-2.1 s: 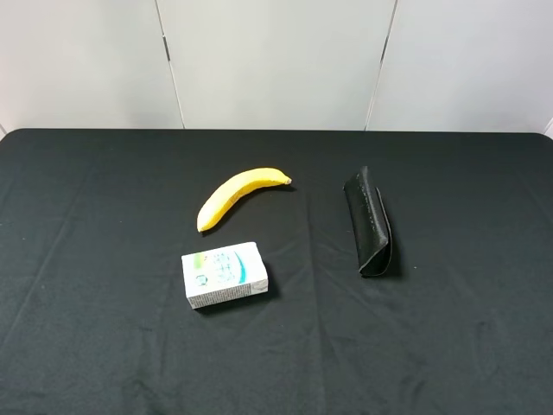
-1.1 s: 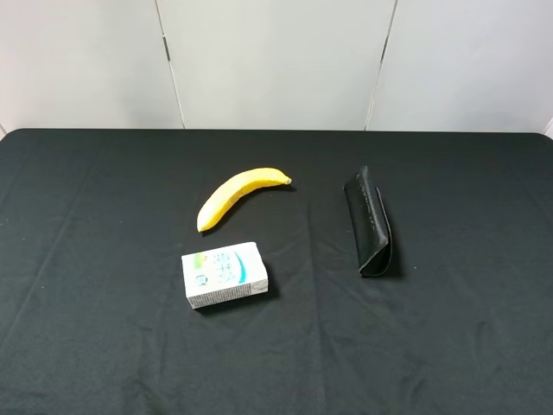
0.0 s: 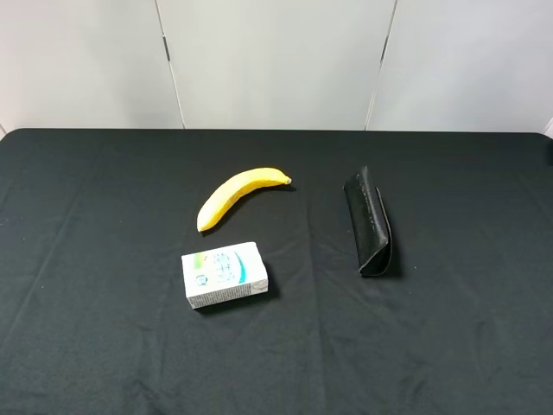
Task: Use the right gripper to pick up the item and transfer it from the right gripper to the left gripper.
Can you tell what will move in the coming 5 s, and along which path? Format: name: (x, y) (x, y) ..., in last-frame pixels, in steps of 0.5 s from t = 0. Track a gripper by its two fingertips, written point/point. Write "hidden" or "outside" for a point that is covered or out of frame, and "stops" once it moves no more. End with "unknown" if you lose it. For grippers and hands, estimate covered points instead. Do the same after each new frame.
black leather glasses case: (369, 222) (369, 222) (369, 222) (369, 222) (369, 222) (365, 221) (361, 220) (357, 208) (356, 167) (352, 136) (305, 158)
right gripper: outside (442, 183)/(522, 163) (395, 208)/(465, 199) (372, 229)/(435, 222) (353, 251)/(413, 246) (357, 249)/(399, 247) (360, 248)/(385, 247) (362, 236)/(374, 237) (366, 196)/(377, 196) (372, 170)/(383, 167) (340, 189)/(348, 177)

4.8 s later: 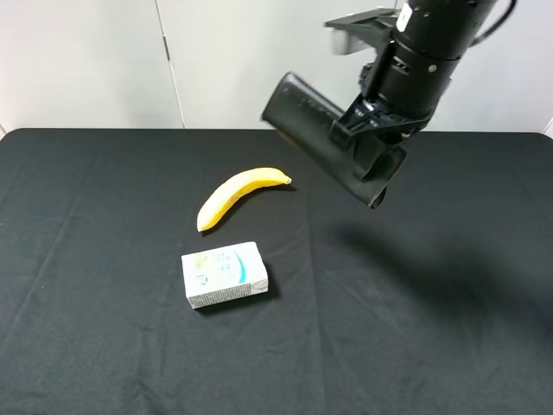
black leather glasses case: (331, 140) (278, 176) (260, 191) (255, 194) (257, 201) (247, 207) (237, 195) (236, 195) (234, 196) (236, 206) (240, 215)
left gripper: outside outside outside outside (49, 284)/(31, 176) (58, 269)/(40, 158) (171, 264)/(147, 176) (187, 239)/(169, 179) (203, 214)/(190, 182) (205, 206)/(195, 185) (206, 209)/(196, 188)
right gripper: (359, 177)/(368, 169) (320, 202)/(328, 186) (313, 207)/(318, 190) (310, 209)/(314, 192) (314, 211)/(315, 193) (306, 214)/(306, 194) (299, 206)/(299, 186) (298, 207)/(298, 187) (297, 207)/(297, 187) (290, 225)/(283, 164) (299, 235)/(288, 147)

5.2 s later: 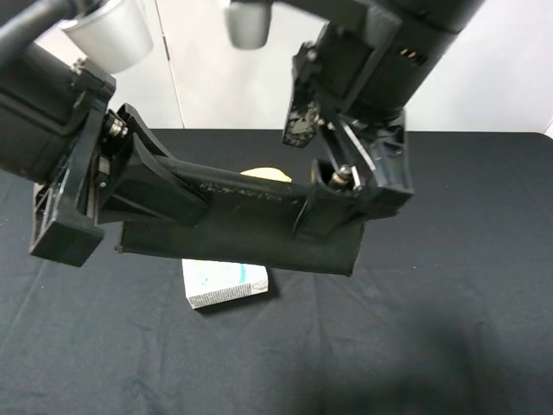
black leather glasses case: (242, 217) (243, 218) (243, 219) (243, 220) (243, 220) (243, 219) (244, 213) (226, 180) (167, 111) (131, 87) (160, 122)
left gripper: (207, 210)/(197, 188) (208, 211)/(198, 189) (208, 211)/(198, 190) (208, 212)/(198, 190) (208, 212)/(198, 190) (208, 211)/(198, 189) (209, 205)/(199, 184) (194, 174)/(184, 155) (144, 108)/(136, 95) (123, 88)/(115, 78) (162, 129)/(150, 119)
right gripper: (305, 236)/(295, 144) (340, 182)/(354, 84) (423, 197)/(458, 104) (507, 330)/(537, 251) outside outside outside outside outside outside outside

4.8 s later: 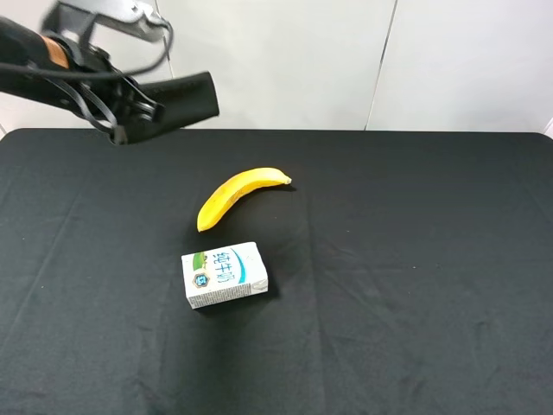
black leather glasses case: (162, 107) (158, 152) (161, 153) (150, 166) (138, 178) stops
left gripper: (163, 113)/(152, 103) (159, 162)/(147, 151) (160, 171)/(147, 158) (165, 173)/(138, 156) (168, 169)/(127, 147) (133, 158)/(89, 133) outside outside outside outside outside

